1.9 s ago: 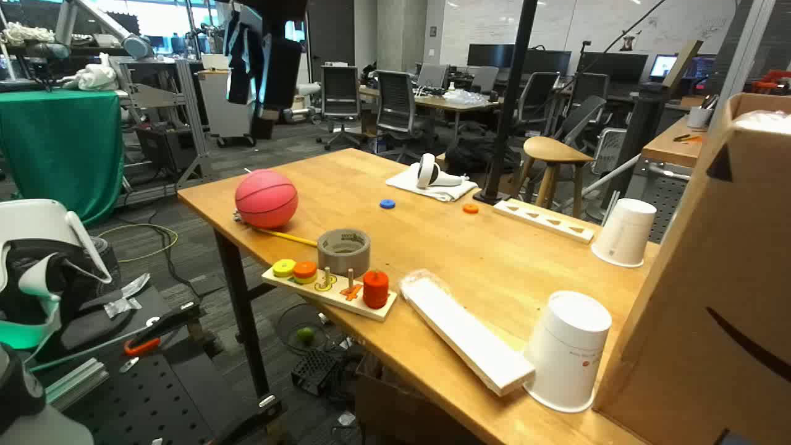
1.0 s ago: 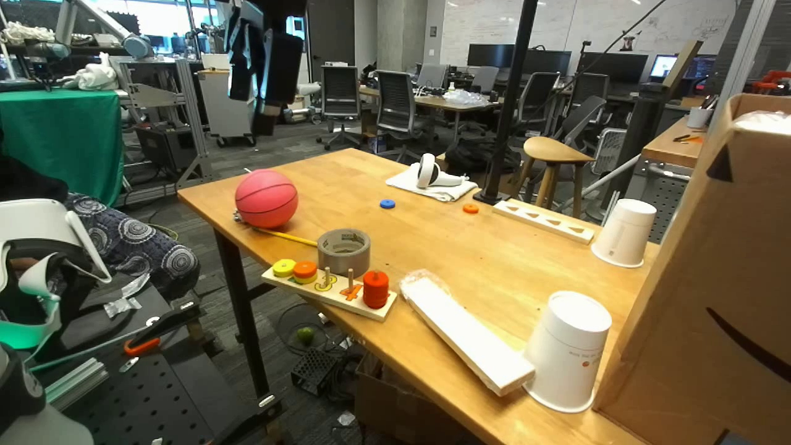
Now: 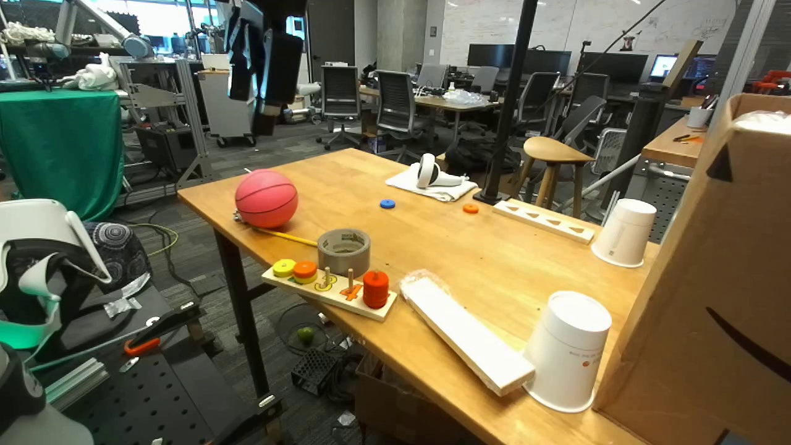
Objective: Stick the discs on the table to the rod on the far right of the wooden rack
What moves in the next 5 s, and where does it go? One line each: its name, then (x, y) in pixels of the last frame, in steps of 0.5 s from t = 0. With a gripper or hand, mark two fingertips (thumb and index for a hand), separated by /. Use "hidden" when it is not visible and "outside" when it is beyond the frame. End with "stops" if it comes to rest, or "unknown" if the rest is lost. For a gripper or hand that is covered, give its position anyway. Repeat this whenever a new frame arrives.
human hand: outside outside (27, 158)/(28, 176) (54, 194)/(89, 186) (89, 216)/(107, 211) (97, 237)/(119, 231) outside outside outside outside outside
gripper: (263, 135)/(240, 103) (271, 130)/(241, 102) (289, 108)/(250, 96) (307, 125)/(263, 122) (353, 145)/(312, 152) (400, 153)/(362, 159) (409, 163)/(372, 163) (409, 162)/(372, 163) (408, 164)/(370, 164) (401, 159)/(366, 165) (406, 182)/(370, 186)

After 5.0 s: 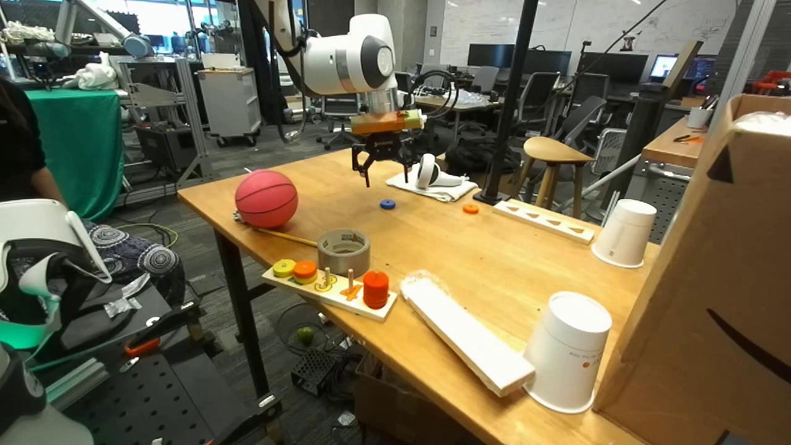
gripper: (406, 182)/(370, 186) (402, 204)/(366, 206) (400, 206)/(367, 208) (395, 206)/(377, 207) (396, 205)/(378, 206) (411, 201)/(392, 202) (412, 201)/(394, 202) (401, 195)/(377, 195) (404, 198)/(369, 198) (401, 207)/(377, 207) (397, 205)/(381, 205)

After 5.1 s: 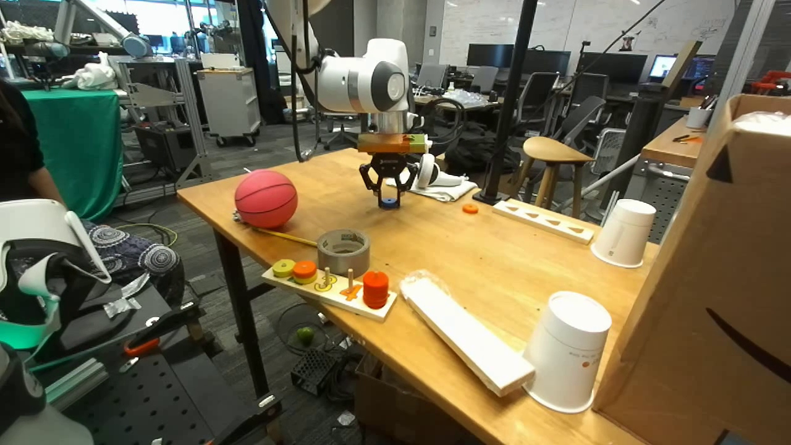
blue disc: (389, 203) (414, 188) (420, 185) (406, 189) (390, 204) (382, 243) (372, 256) (365, 264) (369, 266) stops
gripper: (398, 205)/(382, 205) (426, 187)/(409, 190) (432, 187)/(414, 189) (423, 187)/(403, 189) (401, 204)/(379, 206) (398, 249)/(373, 248) (388, 261)/(363, 259) (376, 276)/(351, 273) (384, 270)/(359, 268) stops

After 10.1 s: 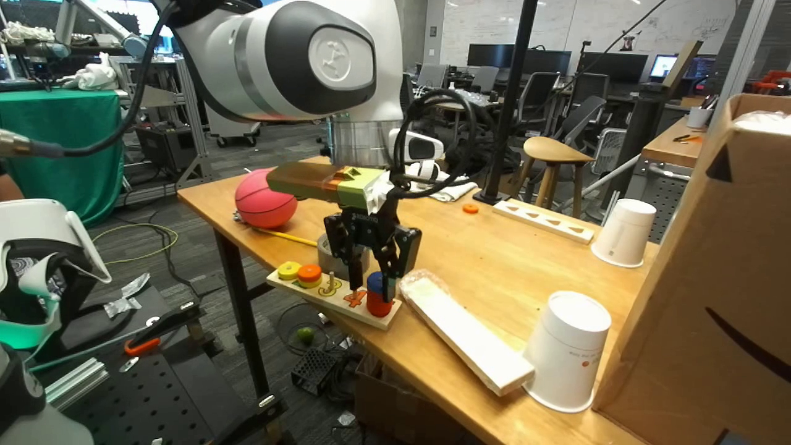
gripper: (388, 299)/(358, 289) (396, 304)/(347, 286) (421, 240)/(370, 235) (407, 199)/(361, 202) (427, 185)/(386, 190) (462, 195)/(424, 199) (483, 196)/(447, 199) (498, 207)/(461, 207) (493, 216)/(458, 211) (489, 215)/(465, 212) (487, 215)/(469, 212)

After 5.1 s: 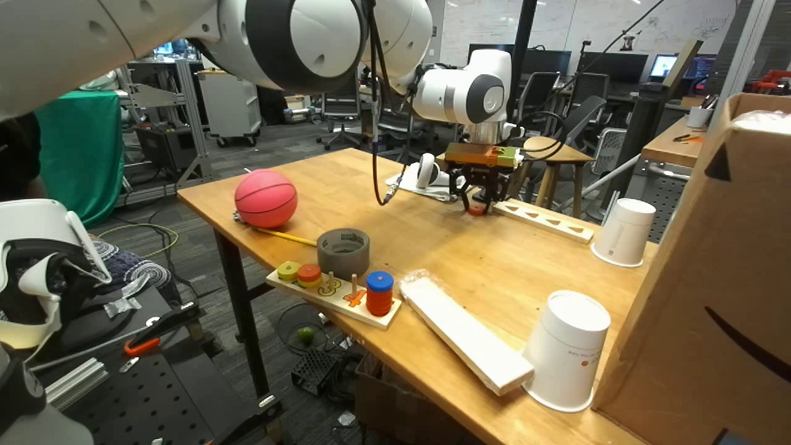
gripper: (487, 215)/(468, 212) (485, 213)/(467, 210) (483, 204)/(465, 202) (474, 188)/(460, 188) (488, 197)/(455, 198) (491, 207)/(454, 208) (509, 213)/(471, 210) (497, 209)/(462, 204) (487, 207)/(452, 203) (493, 210)/(458, 207) (488, 211)/(459, 207)

